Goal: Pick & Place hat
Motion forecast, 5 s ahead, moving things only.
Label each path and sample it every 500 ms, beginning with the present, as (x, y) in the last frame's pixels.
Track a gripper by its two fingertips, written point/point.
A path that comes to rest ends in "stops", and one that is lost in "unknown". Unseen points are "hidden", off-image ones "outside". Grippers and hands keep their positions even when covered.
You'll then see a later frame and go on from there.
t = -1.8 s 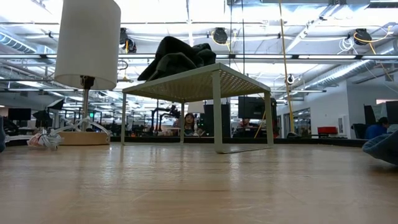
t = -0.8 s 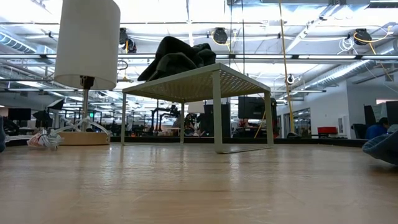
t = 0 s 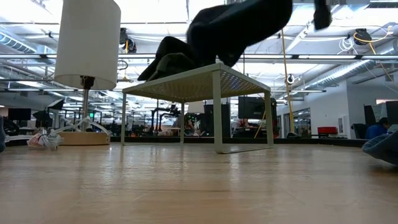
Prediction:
blue denim cap: (235, 31) (227, 43) (220, 55) (216, 59) (220, 59) (222, 59) (222, 59) (221, 59) (221, 60) stops
robot's left gripper: outside outside outside outside outside outside outside outside (201, 39)/(209, 30) (195, 51)/(205, 46) (194, 52)/(204, 47)
robot's right gripper: outside (247, 26)/(247, 26) (239, 43)/(239, 43) (236, 51)/(238, 55) (240, 48)/(245, 61) (243, 49)/(248, 61) (236, 49)/(242, 60) (234, 49)/(240, 60) (233, 49)/(239, 60) (236, 50)/(243, 62) (260, 47)/(268, 61)

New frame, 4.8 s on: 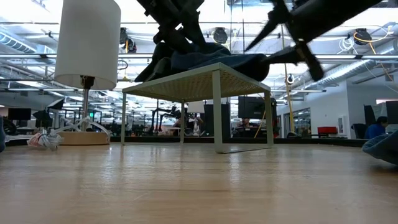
robot's left gripper: (194, 52)/(205, 46) (199, 45)/(208, 35) outside outside outside outside outside outside outside outside outside
robot's right gripper: (244, 50)/(252, 63) (279, 23)/(284, 40) outside outside outside outside outside outside outside outside outside

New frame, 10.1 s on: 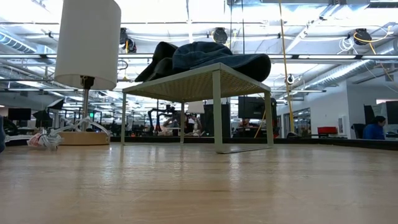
blue denim cap: hidden (264, 2) (257, 8) (235, 23) (223, 33) (224, 37) (225, 38) (225, 39) (226, 41) stops
robot's right gripper: outside outside outside outside (241, 22)/(241, 23) (247, 23)/(248, 31) (248, 21)/(252, 29) (244, 26)/(250, 35) (243, 26)/(256, 45) (250, 37)/(265, 56) (256, 29)/(271, 49)

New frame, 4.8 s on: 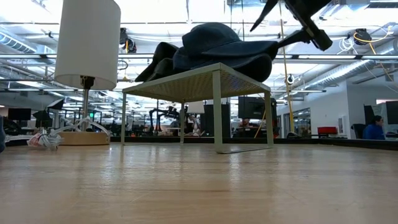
dark blue cap: (1, 136) (1, 136) (1, 136) (1, 136) (1, 136) (1, 136) (1, 136) (6, 126) (19, 103) (50, 59) hidden
robot's right gripper: (251, 33)/(266, 52) (263, 31)/(278, 50) (278, 17)/(292, 39) outside/(274, 6) outside outside outside outside outside outside outside

